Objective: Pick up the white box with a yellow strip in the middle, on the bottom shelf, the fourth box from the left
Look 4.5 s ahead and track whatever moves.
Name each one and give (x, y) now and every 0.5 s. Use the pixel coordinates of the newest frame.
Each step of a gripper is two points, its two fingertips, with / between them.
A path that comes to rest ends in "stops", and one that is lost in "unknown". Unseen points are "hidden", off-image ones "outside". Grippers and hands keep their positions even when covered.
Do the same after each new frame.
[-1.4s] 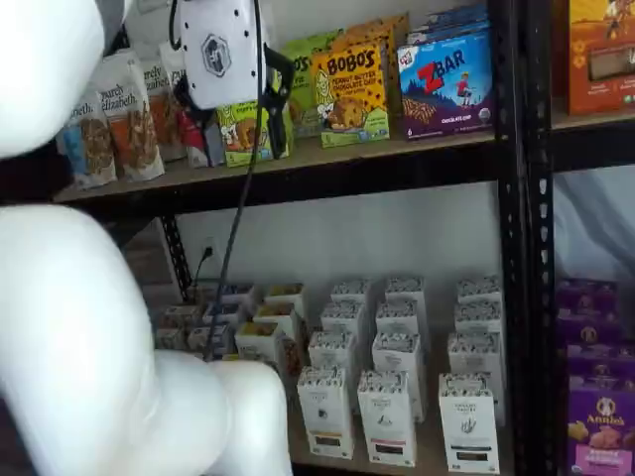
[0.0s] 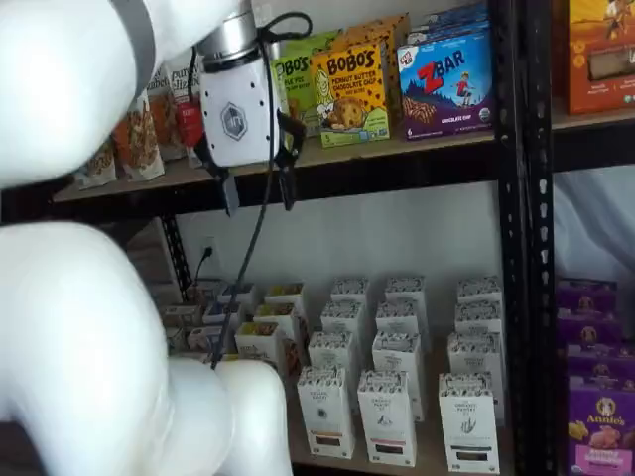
gripper: (235, 203)/(289, 198) (243, 244)/(293, 241) (238, 273)/(285, 272) (241, 287)/(284, 284) (244, 298)/(286, 295) (259, 308)/(299, 307) (270, 325)/(309, 325) (274, 344)/(312, 344) (274, 360)/(312, 362) (280, 370)/(316, 372)

